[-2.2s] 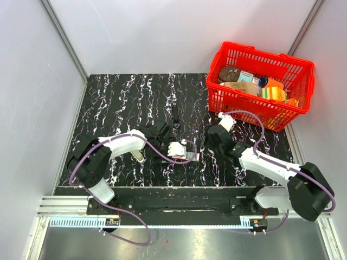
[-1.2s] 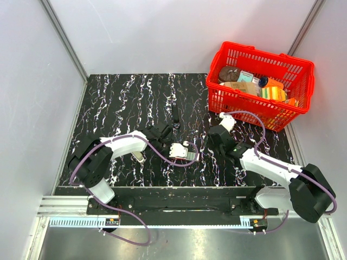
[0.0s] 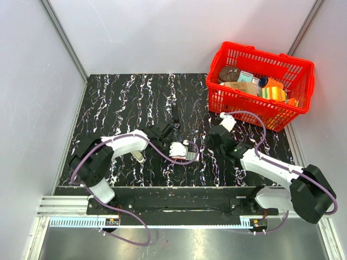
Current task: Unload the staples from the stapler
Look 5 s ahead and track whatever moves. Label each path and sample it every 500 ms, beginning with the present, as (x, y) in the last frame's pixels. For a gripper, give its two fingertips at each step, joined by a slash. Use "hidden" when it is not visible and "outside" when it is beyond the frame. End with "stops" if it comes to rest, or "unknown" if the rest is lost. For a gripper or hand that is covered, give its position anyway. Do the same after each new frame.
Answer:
silver staple strip: hidden hidden (176, 106) (176, 106) (176, 109) (176, 109) (176, 109) (175, 110) (174, 113) hidden hidden
left gripper: (163, 159)/(164, 158) (171, 129)/(171, 127) (176, 106)/(176, 104) (175, 106)/(175, 105) (175, 108)/(175, 107) (176, 108)/(176, 107) (175, 108)/(175, 106) (176, 108)/(176, 106) (176, 107)/(176, 104) (165, 110)/(166, 108) (152, 127)/(155, 124)
right gripper: (207, 146)/(210, 149) (200, 130)/(202, 134) (189, 114)/(191, 118) (179, 108)/(181, 111) (177, 108)/(177, 111) (176, 108)/(176, 111) (175, 109)/(175, 111) (175, 110)/(175, 112) (174, 113)/(175, 114) (178, 122)/(179, 123) (184, 138)/(186, 139)

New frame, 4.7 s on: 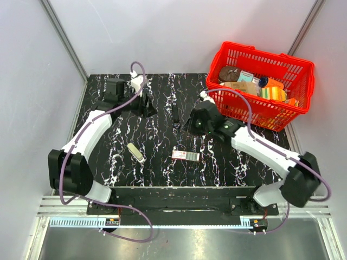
left gripper: (156, 114)/(157, 111) (148, 139)/(153, 136) (148, 140)/(155, 136) (148, 141)/(156, 137) (148, 141)/(157, 137) (149, 142)/(157, 138) stops
right gripper: (183, 128)/(184, 129) (186, 147)/(188, 147) (188, 154)/(189, 155) (188, 157)/(190, 158) stops

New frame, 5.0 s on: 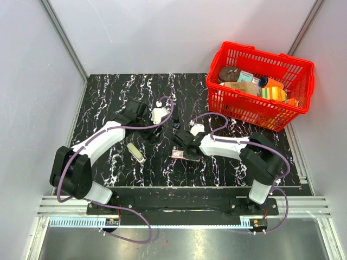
right gripper: (189, 157)/(191, 157) (190, 156)/(192, 157) (191, 158)/(194, 158) (191, 158)/(194, 159) (190, 158)/(193, 158) (190, 157)/(192, 157) (188, 154)/(190, 155) (188, 155)/(190, 155) (189, 155)/(191, 156) (188, 151)/(190, 153) (187, 148)/(189, 151)

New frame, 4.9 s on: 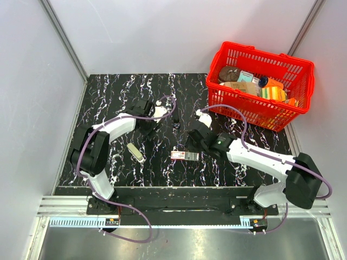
short silver staple piece: (151, 138) (151, 138) (151, 138) (151, 138) hidden (172, 103) (172, 109) (171, 111) (170, 112) (169, 113) (170, 117)
left gripper: (148, 140)/(153, 136) (149, 140)/(153, 137) (149, 139)/(152, 137) (150, 138)/(152, 137) (153, 138)/(155, 136) (171, 105)/(171, 103) (171, 110)/(171, 108) (170, 111)/(170, 110) stops
right gripper: (187, 148)/(189, 151) (187, 148)/(189, 151) (187, 148)/(189, 151) (187, 148)/(189, 151) (188, 147)/(190, 150) (177, 126)/(179, 129) (173, 117)/(174, 120) (169, 114)/(170, 118) (167, 114)/(168, 117) (167, 114)/(168, 116) (170, 117)/(170, 119)

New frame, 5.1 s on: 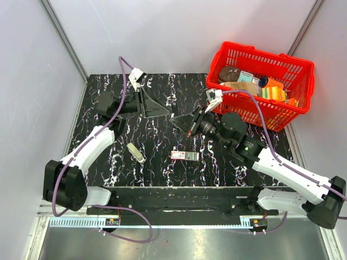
short silver staple piece: (170, 119) (176, 128) hidden hidden hidden hidden hidden hidden hidden hidden hidden
left gripper: (170, 114)/(171, 111) (169, 113)/(171, 110) (161, 133)/(168, 130) (160, 139)/(168, 135) (160, 139)/(168, 135) (160, 139)/(168, 135) (160, 139)/(168, 135) (159, 142)/(167, 139) (156, 152)/(164, 148) (157, 157)/(165, 153) (160, 158)/(168, 153)
right gripper: (170, 119)/(171, 120) (180, 135)/(180, 136) (189, 153)/(191, 154) (191, 157)/(193, 158) (190, 157)/(192, 158) (190, 157)/(193, 158) (190, 157)/(193, 157) (193, 156)/(196, 157) (200, 157)/(202, 159) (201, 157)/(202, 159) (199, 156)/(199, 159)

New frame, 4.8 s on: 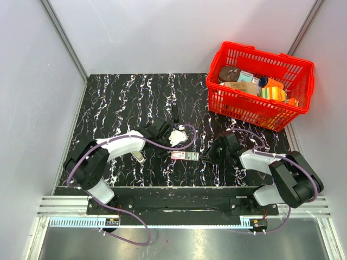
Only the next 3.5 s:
red and white staple box: (184, 155) (184, 155) (184, 155) (182, 155) (180, 156) stops
right gripper: (199, 157)/(200, 159) (198, 156)/(198, 158) (197, 156)/(197, 158) (193, 156)/(193, 158) (188, 156)/(188, 158) stops

